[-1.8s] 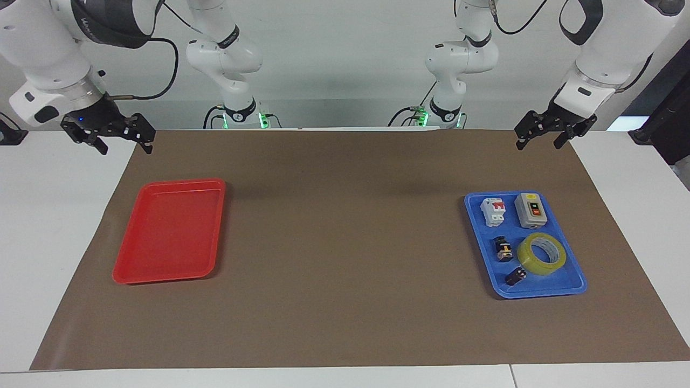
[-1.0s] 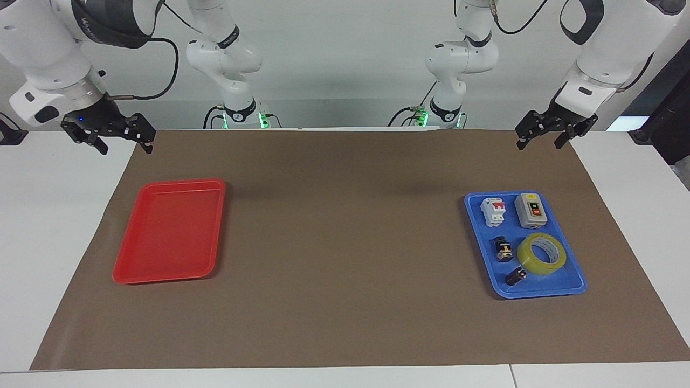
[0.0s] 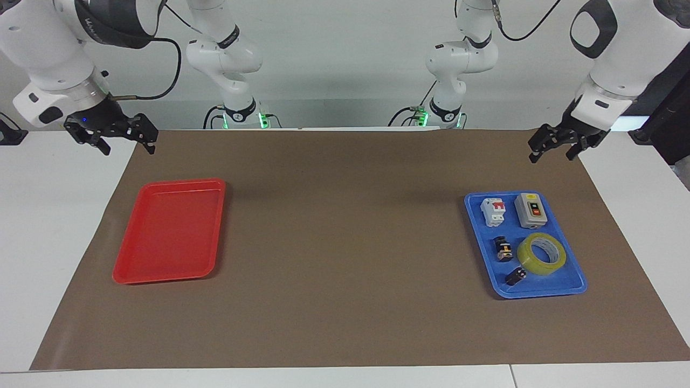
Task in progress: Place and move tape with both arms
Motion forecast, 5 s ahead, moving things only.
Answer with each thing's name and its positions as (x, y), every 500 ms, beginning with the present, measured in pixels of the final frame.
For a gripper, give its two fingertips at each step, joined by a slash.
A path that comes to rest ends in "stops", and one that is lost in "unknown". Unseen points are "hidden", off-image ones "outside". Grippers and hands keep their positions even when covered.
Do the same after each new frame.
yellow tape roll: (541, 253) (541, 253) (541, 253) (541, 253) (538, 251) (540, 235) (474, 226) (391, 218) (351, 221) stops
robot's left gripper: (537, 160)/(572, 157) (556, 215)/(586, 208) (552, 240)/(579, 232) (540, 249)/(563, 240) (541, 247)/(553, 242) (552, 238)/(558, 235) (492, 225)/(498, 224) (400, 219)/(406, 218) (358, 223)/(364, 222) (364, 227)/(390, 222) (421, 211)/(451, 205)
robot's right gripper: (109, 151)/(150, 151) (109, 151)/(151, 151) (108, 151)/(150, 151) (109, 151)/(151, 151) (109, 151)/(151, 151) (110, 152)/(152, 151) (110, 152)/(152, 151) (110, 152)/(152, 151) (111, 152)/(153, 151) (113, 153)/(155, 152) (207, 178)/(247, 176)

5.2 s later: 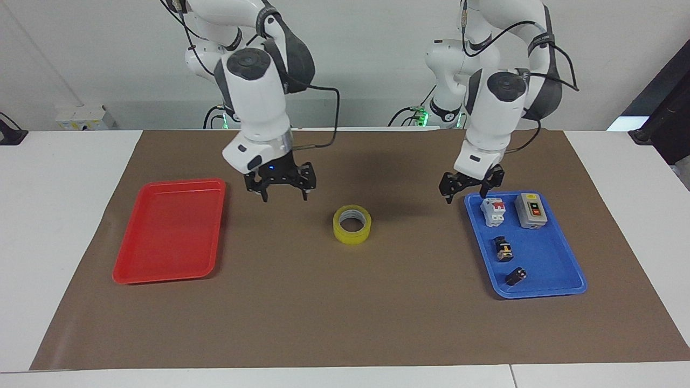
yellow tape roll: (351, 224) (351, 224) (351, 224) (343, 222) (270, 220) (187, 217) (177, 220) stops
robot's left gripper: (451, 202)/(482, 196) (518, 170)/(551, 166) (533, 157)/(567, 153) (527, 155)/(561, 151) stops
robot's right gripper: (267, 199)/(304, 198) (315, 226)/(346, 225) (320, 221)/(347, 219) (327, 221)/(335, 221) (259, 224)/(266, 224) (155, 222)/(163, 220) (158, 226)/(165, 225) (141, 219)/(166, 214) (124, 176)/(166, 171) (118, 141)/(159, 140) (111, 141)/(151, 141)

